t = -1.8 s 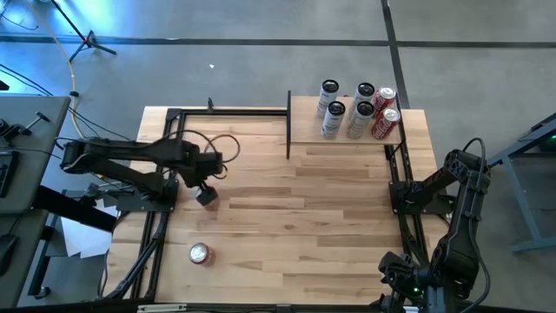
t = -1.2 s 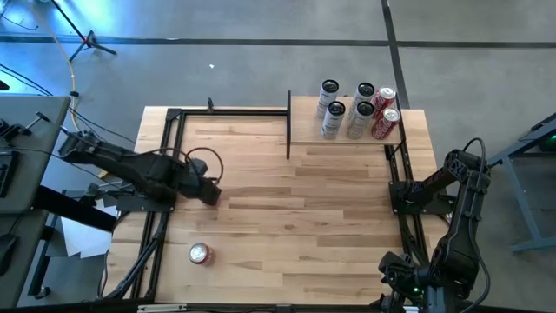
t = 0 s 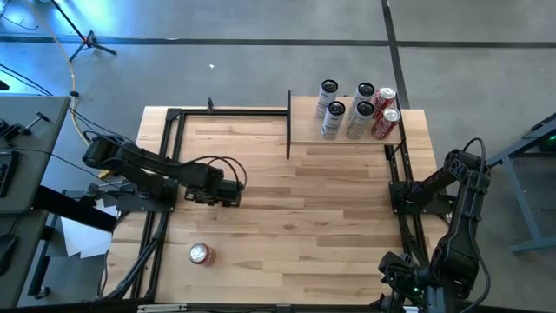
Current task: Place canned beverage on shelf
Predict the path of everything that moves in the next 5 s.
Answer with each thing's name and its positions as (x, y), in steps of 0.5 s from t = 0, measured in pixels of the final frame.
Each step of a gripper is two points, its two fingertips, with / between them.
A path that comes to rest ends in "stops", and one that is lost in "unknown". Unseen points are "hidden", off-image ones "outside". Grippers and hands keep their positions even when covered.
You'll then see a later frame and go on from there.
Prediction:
robot's left gripper: (212, 200)/(226, 202) (213, 199)/(230, 202) (215, 191)/(234, 194) (213, 189)/(232, 191) (213, 185)/(232, 186) (212, 186)/(230, 191) (214, 188)/(227, 193) (207, 185)/(214, 197) (214, 175)/(213, 190) (216, 175)/(209, 189) (215, 177)/(204, 188)

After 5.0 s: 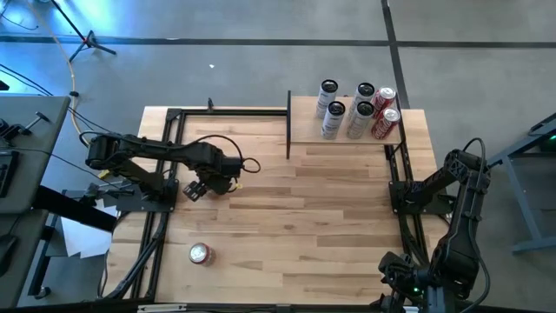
robot's left gripper: (215, 177)/(204, 188) (219, 177)/(208, 189) (219, 180)/(208, 192) (220, 178)/(207, 193) (218, 176)/(207, 195) (206, 173)/(200, 195) (211, 172)/(228, 184) (222, 195)/(243, 198) (212, 217)/(236, 217) (207, 210)/(231, 211) (210, 211)/(233, 208)

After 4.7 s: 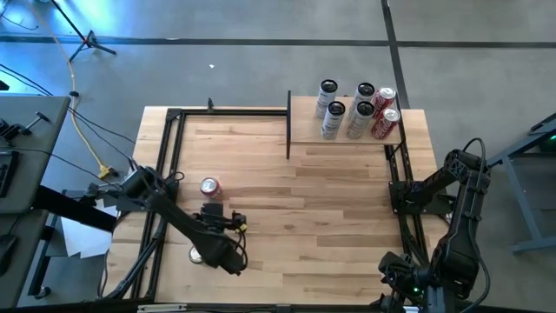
robot's left gripper: (209, 210)/(233, 210) (211, 210)/(234, 207) (213, 207)/(236, 205) (207, 207)/(230, 206) (213, 203)/(235, 211) (220, 213)/(239, 223) stops

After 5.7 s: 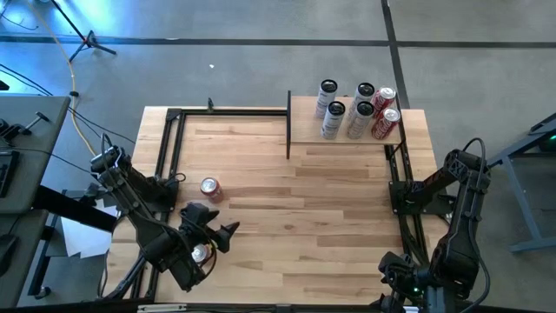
robot's left gripper: (220, 212)/(238, 222) (219, 212)/(238, 223) (217, 212)/(236, 220) (212, 209)/(232, 216) (211, 191)/(233, 194) (215, 191)/(235, 192) (216, 206)/(235, 207) (200, 203)/(221, 204) (197, 191)/(219, 192) (204, 184)/(224, 185) (205, 183)/(222, 184)

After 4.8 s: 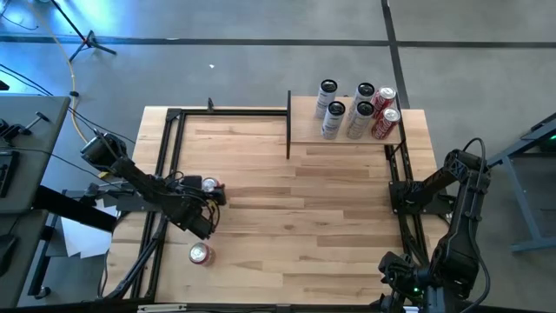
red soda can: (211, 190) (209, 188) (211, 189) (222, 169) (239, 149) (256, 128) (280, 108) (296, 97) (300, 94) (300, 92) (305, 95)
robot's left gripper: (204, 183)/(224, 184) (208, 183)/(221, 184) (207, 184)/(221, 186) (219, 160)/(234, 168) (237, 135)/(251, 145) (257, 115)/(270, 125) (280, 96)/(291, 108) (298, 88)/(308, 101) (300, 83)/(311, 95) (301, 81)/(311, 93) (307, 85)/(317, 96)

